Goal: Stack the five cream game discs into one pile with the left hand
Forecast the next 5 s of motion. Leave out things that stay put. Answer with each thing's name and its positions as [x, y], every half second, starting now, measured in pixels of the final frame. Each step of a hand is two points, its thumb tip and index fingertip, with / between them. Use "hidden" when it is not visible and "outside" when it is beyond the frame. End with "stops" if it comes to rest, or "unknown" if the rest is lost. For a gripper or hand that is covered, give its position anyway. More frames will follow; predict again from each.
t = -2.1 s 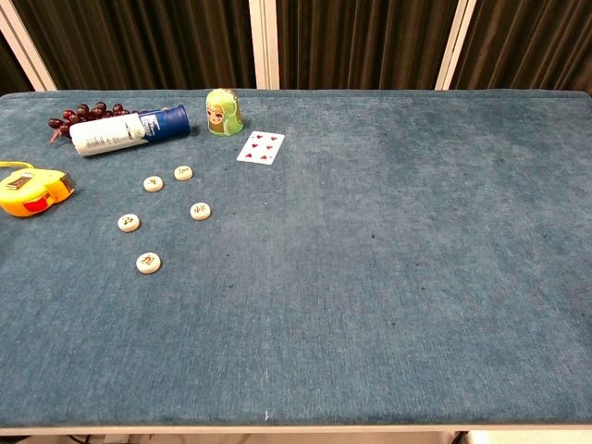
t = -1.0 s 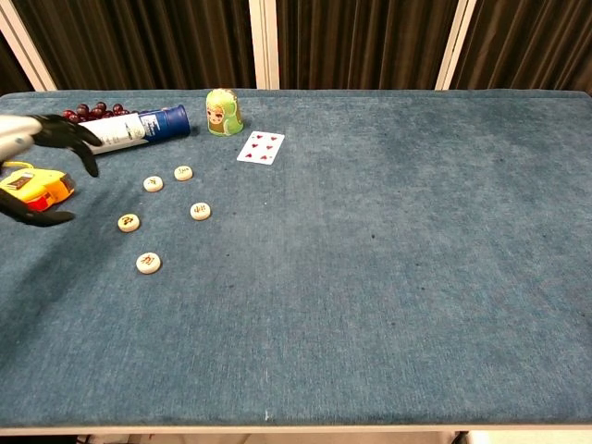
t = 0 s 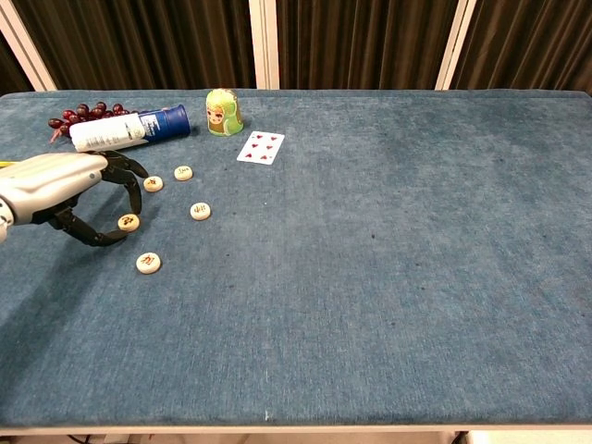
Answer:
cream game disc with black character: [129, 223] [125, 222] [159, 199] [191, 202] [196, 204] stops
white robot hand with black fingers: [125, 234]/[137, 212] [123, 232]/[131, 213] [158, 209]/[166, 190] [190, 211]/[197, 193] [195, 213]/[202, 196] [197, 212]/[205, 195] [197, 214]/[208, 196] [185, 177]/[198, 156] [158, 193]/[167, 166] [155, 191]/[162, 172] [155, 190]/[159, 173]

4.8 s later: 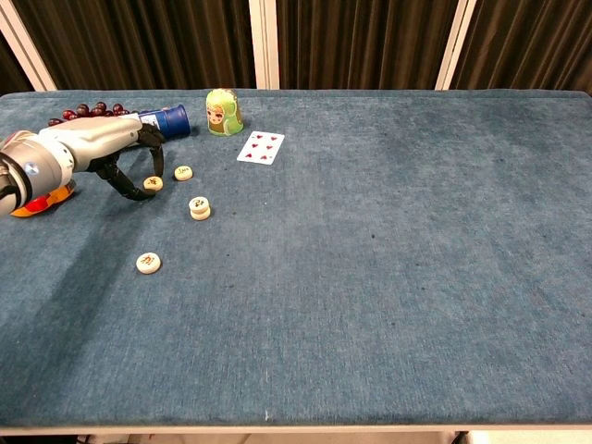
cream game disc with black character: [153, 184] [156, 177] [191, 185] [199, 194] [198, 197] stops
white robot hand with black fingers: [154, 192]/[158, 176] [157, 185]/[161, 169] [191, 192]/[195, 176] [200, 201]/[204, 185] [199, 204]/[203, 188] [196, 206]/[202, 190] [193, 203]/[199, 187] [186, 180]/[191, 164] [184, 176]/[188, 159] [183, 178]/[187, 160] [182, 178]/[184, 162]

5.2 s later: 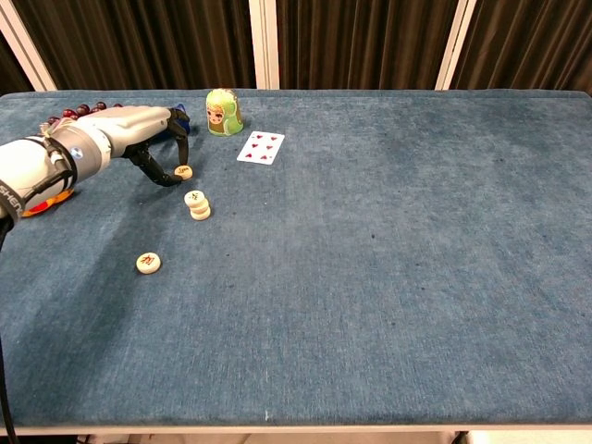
cream game disc with black character: [183, 172] [185, 162] [201, 173] [196, 190] stops
white robot hand with black fingers: [181, 179]/[183, 164] [182, 168]/[185, 154] [198, 179]/[201, 164] [192, 196]/[196, 181] [190, 197]/[193, 182] [190, 197]/[194, 183] [171, 195]/[178, 170] [137, 219]/[150, 181] [136, 268]/[150, 236] [142, 274]/[155, 248] [144, 273]/[154, 250]

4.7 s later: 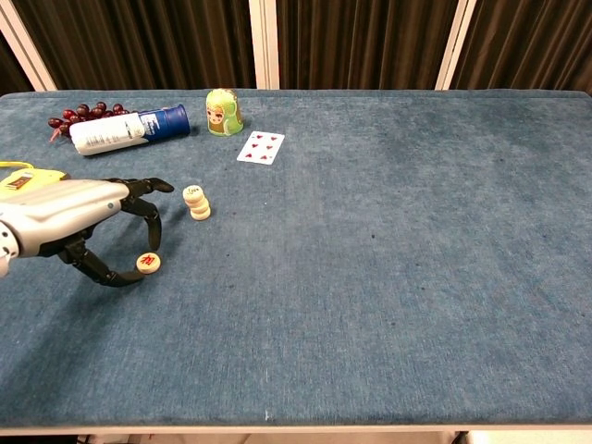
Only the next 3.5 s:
cream game disc with red character: [148, 263] [149, 262] [146, 241] [183, 171] [198, 183] [191, 185] stops
white robot hand with black fingers: [142, 275]/[154, 249] [144, 272]/[154, 252] [142, 253]/[150, 229] [180, 179]/[185, 161] [195, 191]/[200, 174] [189, 192]/[193, 177] [187, 192]/[194, 177] [159, 161]/[174, 137]

